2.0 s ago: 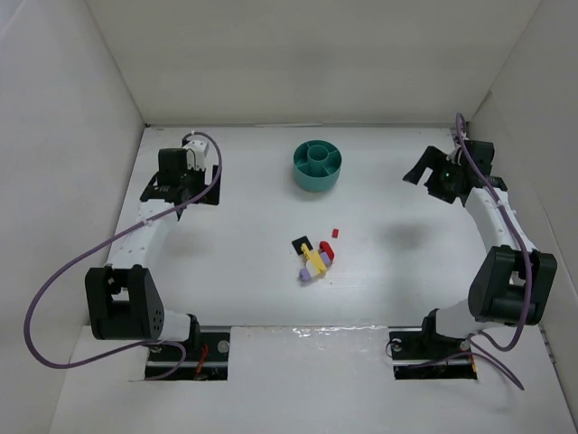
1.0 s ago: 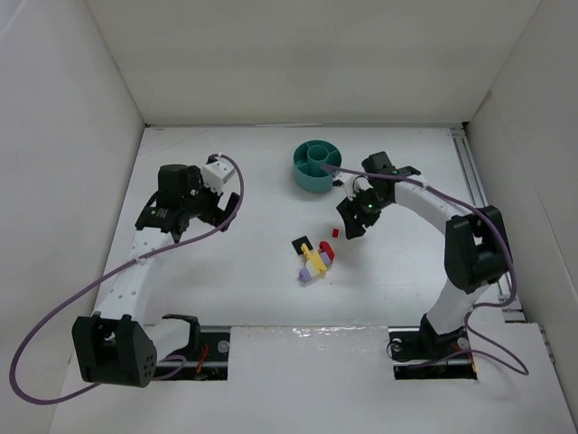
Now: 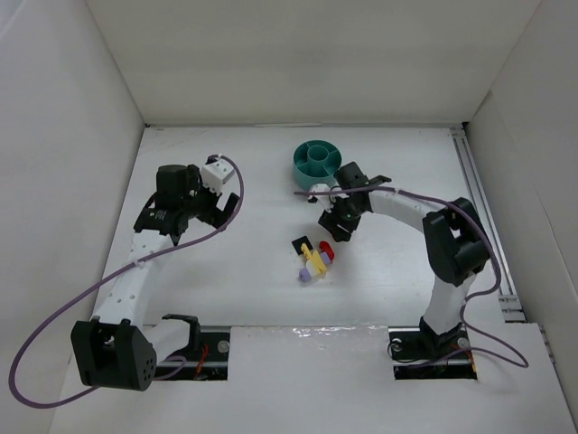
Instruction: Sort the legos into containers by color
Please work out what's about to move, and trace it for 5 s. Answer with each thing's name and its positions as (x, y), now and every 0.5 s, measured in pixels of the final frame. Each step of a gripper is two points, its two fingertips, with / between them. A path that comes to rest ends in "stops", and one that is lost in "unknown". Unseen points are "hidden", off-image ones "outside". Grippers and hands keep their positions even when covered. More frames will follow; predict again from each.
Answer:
robot's left gripper: (206, 193)/(233, 213) (207, 192)/(234, 212) (208, 191)/(235, 211) (209, 190)/(236, 210) (209, 190)/(236, 210) (208, 188)/(235, 207) (208, 186)/(235, 206) (208, 185)/(235, 204) (208, 185)/(235, 204) (215, 183)/(240, 206) (212, 190)/(238, 212)
robot's right gripper: (336, 240)/(342, 226) (335, 239)/(338, 229) (334, 231)/(336, 225) (330, 178)/(335, 176) (317, 169)/(322, 168) (312, 170)/(318, 170) (312, 173)/(319, 173) (313, 171)/(319, 171) (311, 169)/(323, 170) (334, 206)/(340, 204) (323, 234)/(333, 233)

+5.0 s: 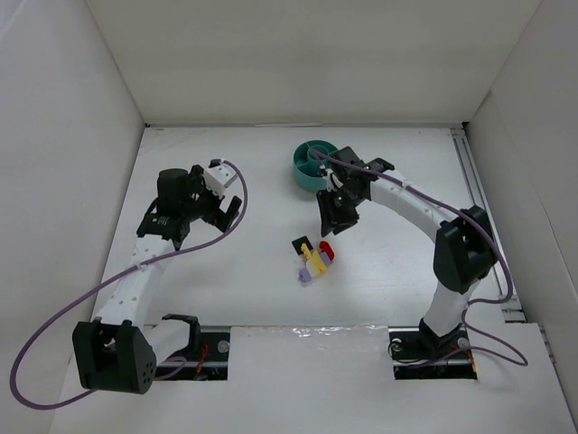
rounded red lego: (327, 250) (327, 250) (327, 251) (329, 252) (331, 253) (315, 234) (303, 218) (292, 207) (284, 204) stops
flat purple lego: (325, 259) (325, 259) (326, 259) (327, 260) (328, 260) (311, 240) (297, 223) (286, 211) (278, 208) stops
yellow, white and purple lego stack: (312, 265) (312, 265) (313, 265) (313, 267) (313, 264) (296, 241) (281, 221) (269, 211) (261, 209) (259, 207) (259, 204)
robot's left gripper: (212, 190)/(238, 212) (210, 191)/(237, 213) (210, 195)/(236, 218) (207, 194)/(233, 216) (208, 192)/(233, 215) (222, 197)/(244, 223) (247, 199)/(263, 213) (259, 196)/(270, 205) (261, 193)/(272, 201) (267, 195)/(276, 201) (268, 200)/(276, 204)
robot's right gripper: (323, 234)/(333, 233) (319, 229)/(334, 228) (317, 246)/(331, 244) (319, 248)/(332, 246) (325, 250)/(332, 249) (309, 229)/(317, 228) (295, 210)/(302, 211) (287, 202)/(294, 203) (275, 197)/(283, 198) (275, 193)/(283, 194) (275, 190)/(283, 190)

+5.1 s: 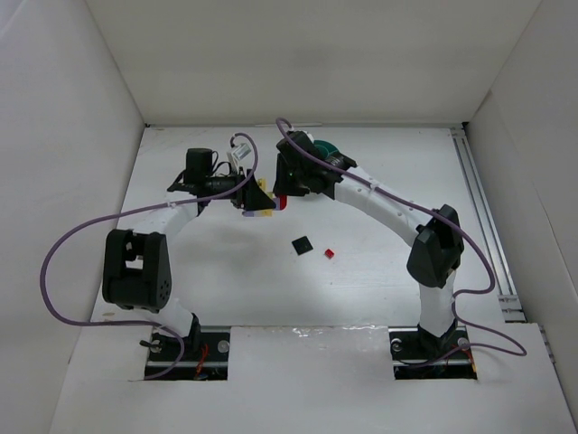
rounded red lego: (282, 200) (283, 199) (289, 196) (315, 183) (330, 175) (327, 176) (315, 169) (317, 173) (315, 168) (312, 166) (312, 162)
flat purple lego: (276, 203) (277, 202) (272, 198) (264, 212) (258, 224) stops
yellow, white and purple lego stack: (259, 203) (260, 201) (256, 197) (250, 212) (250, 228) (255, 239) stops
robot's left gripper: (268, 201)/(276, 204) (272, 201)/(275, 203) (268, 198)/(272, 199) (258, 208)/(264, 211) (252, 227)/(258, 233) (237, 206)/(260, 226) (230, 186)/(258, 203) (232, 189)/(259, 206) (234, 191)/(260, 208) (229, 191)/(255, 203) (229, 191)/(255, 201)
robot's right gripper: (276, 189)/(284, 190) (279, 187)/(287, 187) (286, 183)/(294, 184) (317, 167)/(324, 169) (326, 165)/(333, 167) (325, 165)/(333, 167) (309, 164)/(317, 165) (311, 160)/(317, 158) (308, 158)/(313, 154) stops

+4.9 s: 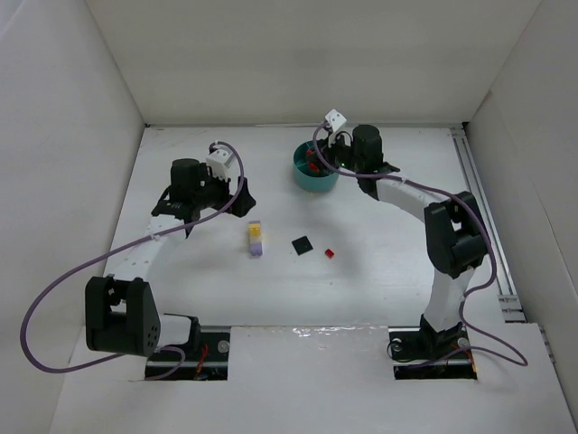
rounded red lego: (312, 162) (311, 165) (312, 168) (313, 172) (313, 175) (313, 175) (313, 175) (313, 175) (313, 175) hidden hidden
robot's left gripper: (229, 191)/(255, 201) (229, 191)/(255, 201) (230, 192)/(255, 202) (229, 190)/(255, 199) (221, 180)/(248, 189) (216, 183)/(244, 192) (211, 180)/(240, 190) (209, 181)/(238, 190) stops
robot's right gripper: (306, 156)/(311, 151) (305, 159)/(309, 154) (304, 156)/(309, 150) (303, 161)/(311, 154) (324, 200)/(334, 192) (327, 254)/(338, 248) (327, 254)/(338, 248) (326, 255)/(336, 248) (329, 252)/(332, 250) (302, 177)/(306, 176) (308, 168)/(312, 167)

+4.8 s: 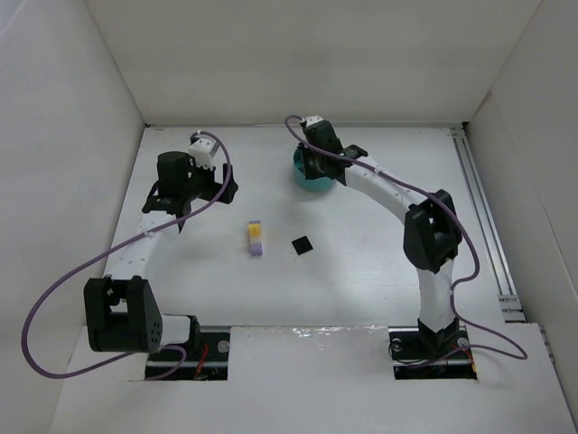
yellow, white and purple lego stack: (256, 240) (256, 240) (256, 240) (256, 240) (256, 240) (256, 240) (256, 240) (256, 240) (256, 240) (260, 229) (266, 222)
robot's left gripper: (207, 177)/(237, 186) (207, 177)/(236, 186) (207, 178)/(236, 186) (218, 181)/(242, 198) (235, 208)/(242, 232) (251, 213)/(252, 232) (260, 219)/(259, 234) (256, 223)/(257, 235) (256, 226)/(256, 234) (257, 228)/(257, 231) (266, 217)/(265, 222)
robot's right gripper: (306, 171)/(310, 170) (310, 163)/(314, 162) (313, 163)/(319, 161) (314, 170)/(322, 168) (323, 175)/(330, 175) (325, 183)/(332, 183) (325, 184)/(332, 183) (325, 184)/(333, 183) (325, 184)/(333, 183) (316, 183)/(323, 185) (282, 183)/(295, 193)

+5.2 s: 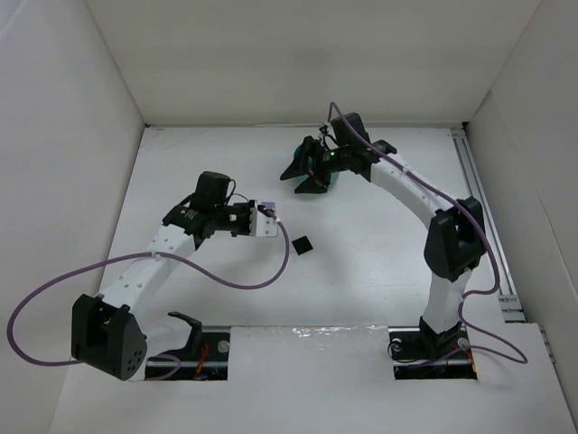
flat purple lego: (268, 205) (273, 203) (274, 203) (275, 203) (276, 206) (277, 208) (278, 208) (285, 188) (327, 159) hidden hidden
yellow, white and purple lego stack: (268, 222) (274, 220) (275, 220) (277, 221) (278, 223) (278, 225) (278, 228) (277, 233) (278, 233) (279, 229) (278, 225)
robot's left gripper: (266, 217)/(266, 222) (270, 214)/(270, 219) (271, 215)/(271, 220) (273, 216)/(273, 221) (273, 220)/(273, 225) (274, 221)/(273, 226) (274, 223)/(274, 228) (273, 230)/(272, 235) (274, 230)/(274, 235) (274, 222)/(274, 227) (274, 216)/(274, 221)
robot's right gripper: (281, 178)/(294, 190) (273, 198)/(288, 204) (272, 205)/(284, 208) (273, 204)/(287, 207) (273, 202)/(286, 203) (273, 208)/(282, 208) (275, 211)/(281, 212) (280, 189)/(286, 191) (322, 158)/(330, 160) (330, 171)/(339, 167) (334, 168)/(343, 164)

